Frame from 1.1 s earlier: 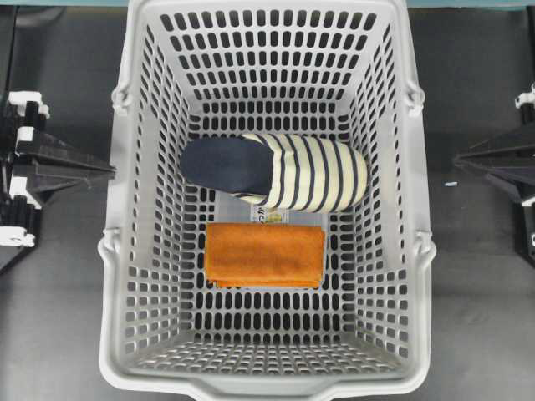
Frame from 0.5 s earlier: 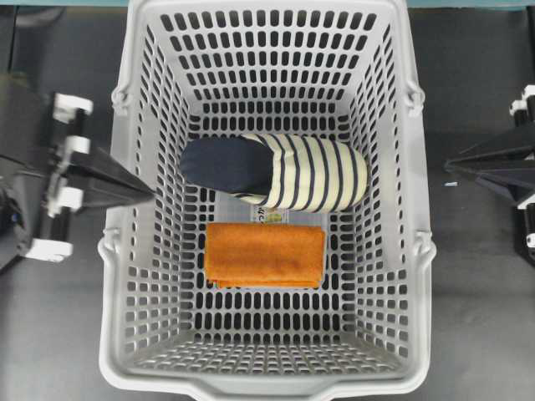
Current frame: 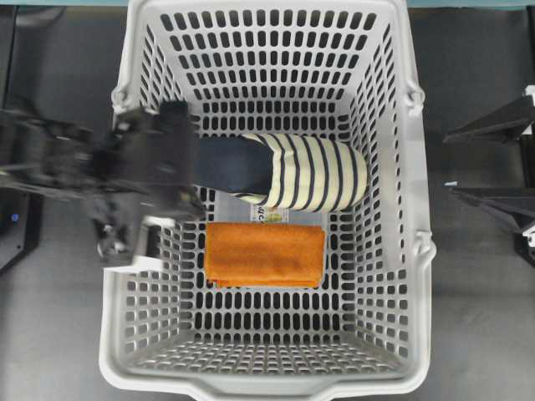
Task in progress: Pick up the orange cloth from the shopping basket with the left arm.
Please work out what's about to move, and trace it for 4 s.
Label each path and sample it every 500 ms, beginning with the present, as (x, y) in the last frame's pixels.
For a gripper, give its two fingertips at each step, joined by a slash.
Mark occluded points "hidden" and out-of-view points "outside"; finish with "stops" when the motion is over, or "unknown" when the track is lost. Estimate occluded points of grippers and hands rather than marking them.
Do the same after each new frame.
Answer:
orange cloth: (264, 255) (264, 255) (263, 255) (260, 256) (266, 237) (270, 222) (271, 212) (270, 203) (271, 202)
robot's left gripper: (215, 202)/(214, 213) (283, 205)/(279, 271) (287, 228)/(283, 286) (283, 247)/(282, 261) (297, 214)/(295, 232) (301, 196)/(300, 215) (300, 189)/(299, 208) (297, 181)/(296, 199) (298, 182)/(297, 200)
robot's right gripper: (471, 196)/(464, 126) (475, 194)/(468, 124) (477, 194)/(470, 124) (477, 193)/(471, 123) (477, 193)/(471, 123) (485, 191)/(478, 120) stops

